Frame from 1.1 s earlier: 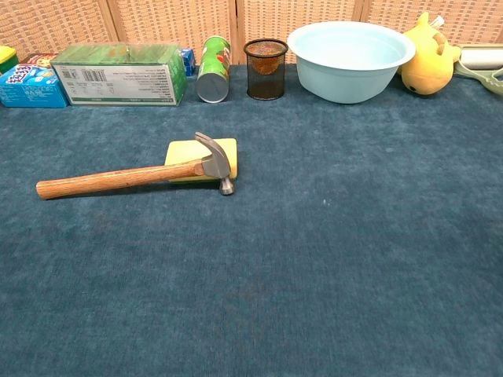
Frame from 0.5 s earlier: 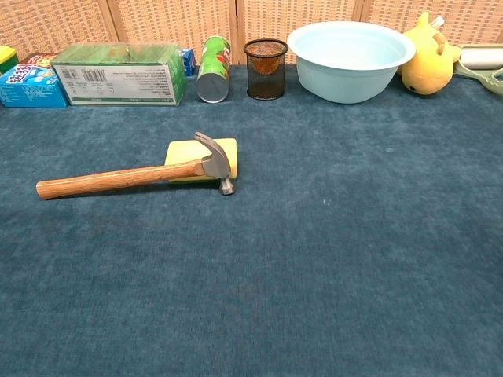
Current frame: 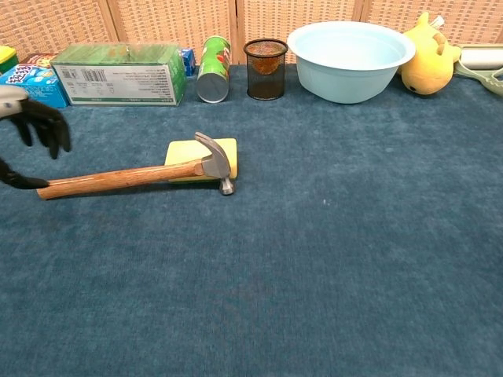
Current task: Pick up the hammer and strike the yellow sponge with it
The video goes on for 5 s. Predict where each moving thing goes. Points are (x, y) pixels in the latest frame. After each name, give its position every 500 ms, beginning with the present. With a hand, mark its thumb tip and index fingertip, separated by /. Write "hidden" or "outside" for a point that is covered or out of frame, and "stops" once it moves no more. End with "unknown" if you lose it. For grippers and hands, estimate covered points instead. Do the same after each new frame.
claw hammer with wooden handle: (145, 174) (145, 174) (145, 174) (147, 172) (150, 167) (177, 149) (101, 75) (89, 66) (108, 109) (113, 82) (125, 80)
black and silver robot hand: (48, 185)/(68, 150) (110, 185)/(123, 156) (121, 193)/(134, 169) (130, 187)/(141, 173) (137, 184)/(147, 177) (138, 158)/(155, 158) (57, 83)/(81, 85) (42, 71)/(67, 75) (70, 114)/(89, 118) (76, 94)/(98, 97) (87, 95)/(107, 98)

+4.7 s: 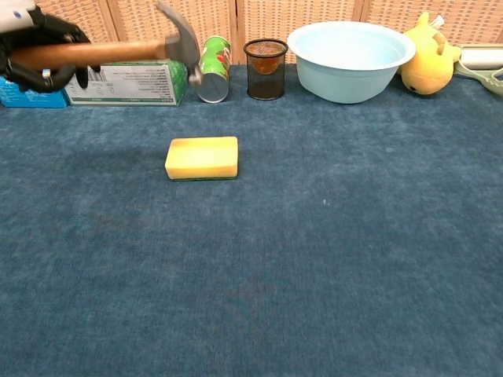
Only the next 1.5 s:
claw hammer with wooden handle: (110, 52) (134, 100) (129, 124) (115, 162)
black and silver robot hand: (72, 69)/(97, 71) (96, 112)/(114, 117) (91, 137)/(110, 143) (80, 169)/(97, 160)

